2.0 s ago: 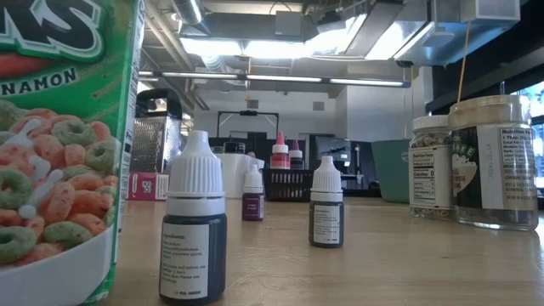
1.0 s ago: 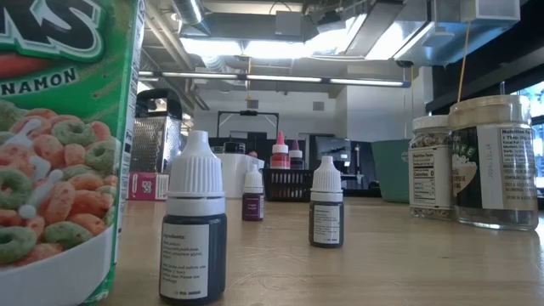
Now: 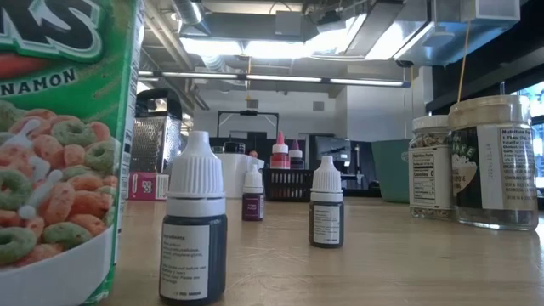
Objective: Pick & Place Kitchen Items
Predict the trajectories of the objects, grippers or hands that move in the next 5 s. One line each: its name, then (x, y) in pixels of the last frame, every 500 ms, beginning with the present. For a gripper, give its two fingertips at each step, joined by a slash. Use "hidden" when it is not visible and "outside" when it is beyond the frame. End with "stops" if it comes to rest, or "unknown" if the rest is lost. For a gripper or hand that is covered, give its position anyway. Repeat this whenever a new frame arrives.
red squeeze bottle: hidden hidden hidden (228, 3) (227, 4) (226, 10) (227, 15) (235, 15) (276, 8) (362, 2) (403, 13)
robot's left gripper: outside outside outside outside outside (244, 1)/outside outside outside (244, 7)/outside (243, 16)/(240, 6) (242, 21)/(239, 12)

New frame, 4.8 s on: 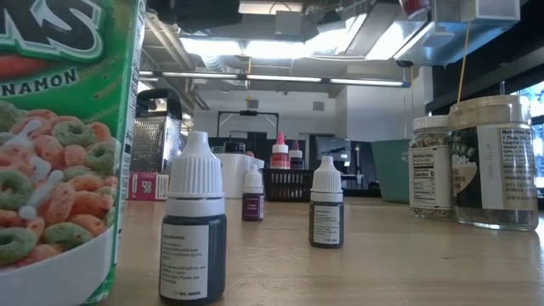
red squeeze bottle: (413, 1) (388, 31) (345, 56) (328, 81) (311, 116) (303, 141) (302, 150) (301, 151) (298, 162) (294, 166) (294, 167)
robot's left gripper: (242, 19)/(239, 9) (242, 20)/(240, 11) (242, 29)/(240, 21) (241, 33)/(239, 23) stops
robot's right gripper: outside (375, 11)/(379, 15) (332, 41)/(334, 46) (325, 60)/(326, 65) (306, 99)/(308, 103) (296, 129)/(299, 131) (297, 136)/(301, 138) (296, 137)/(300, 138) (292, 148)/(296, 150) (286, 156)/(291, 157) (285, 156)/(291, 158)

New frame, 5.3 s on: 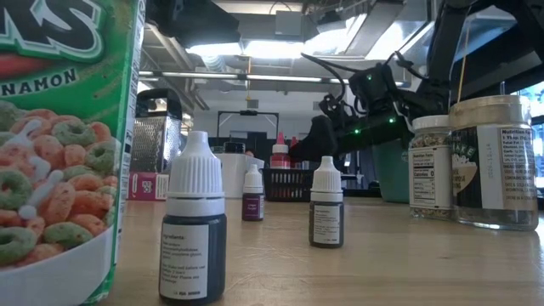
robot's left gripper: (240, 38)/(239, 28) (240, 39)/(239, 29) (240, 35)/(237, 28) (240, 33)/(231, 21) (212, 19)/outside outside outside outside outside (128, 15)/outside (83, 79)/outside
robot's right gripper: (285, 155)/(292, 158) (290, 149)/(297, 152) (293, 125)/(299, 129) (291, 119)/(296, 124) (285, 91)/(285, 97) (290, 55)/(289, 64) (293, 40)/(289, 52) stops

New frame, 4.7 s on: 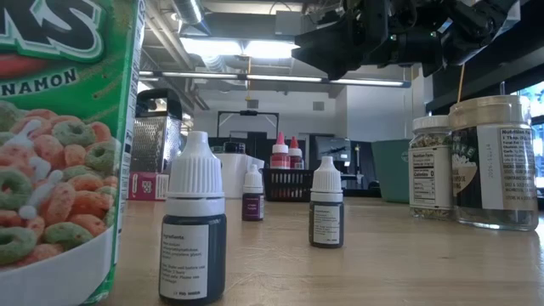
blue squeeze bottle: hidden hidden hidden hidden hidden hidden hidden (178, 61) (244, 66) (267, 101) (269, 128)
robot's left gripper: (117, 24)/outside (83, 87)/outside (66, 127)/outside (68, 147)/outside (48, 157)/outside (42, 154)/outside (90, 119)/(65, 109) (186, 46)/(175, 37) (246, 65)/(241, 61) (268, 106)/(266, 102) (270, 136)/(270, 132)
robot's right gripper: (293, 42)/(289, 53) (293, 43)/(289, 54) (293, 44)/(289, 55) (293, 44)/(290, 56) (293, 45)/(290, 56) (293, 44)/(290, 56) (300, 22)/(291, 30) outside outside outside outside

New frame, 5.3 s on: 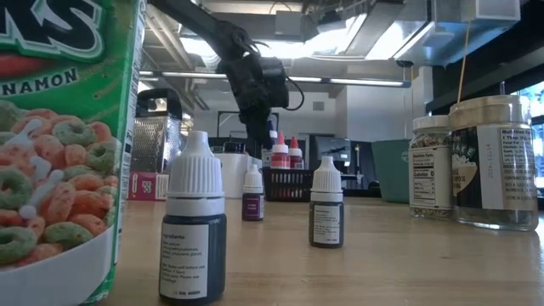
blue squeeze bottle: (271, 145) (273, 160) (274, 164) hidden hidden hidden hidden hidden hidden hidden hidden
robot's left gripper: (269, 147)/(269, 144) (272, 162)/(272, 159) (275, 161)/(275, 159) (278, 164)/(278, 161) (279, 165)/(279, 162) (279, 165)/(280, 162) (279, 165)/(279, 162) (280, 166)/(280, 162) (269, 160)/(269, 157) (242, 139)/(243, 133) (251, 100)/(250, 93)

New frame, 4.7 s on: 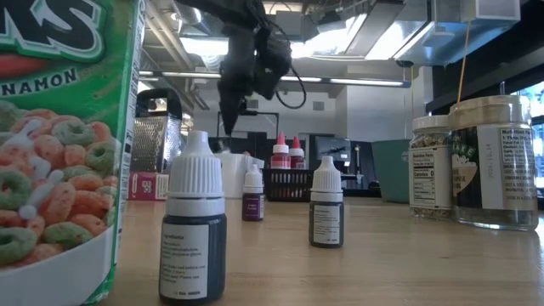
robot's left gripper: (227, 130)/(228, 122) (252, 81)/(251, 73) (228, 32)/(222, 16) (176, 79)/(161, 65) (216, 90)/(197, 85) (224, 125)/(210, 122) (225, 151)/(212, 148) (227, 159)/(214, 156) (228, 156)/(215, 154) (235, 147)/(224, 145) (236, 152)/(225, 151)
robot's right gripper: outside outside outside outside outside/(344, 5) (358, 2)/(346, 12) (358, 2)/(346, 12) (359, 5)/(346, 15) (354, 13)/(343, 22) (355, 19)/(342, 29) (355, 19)/(342, 29)

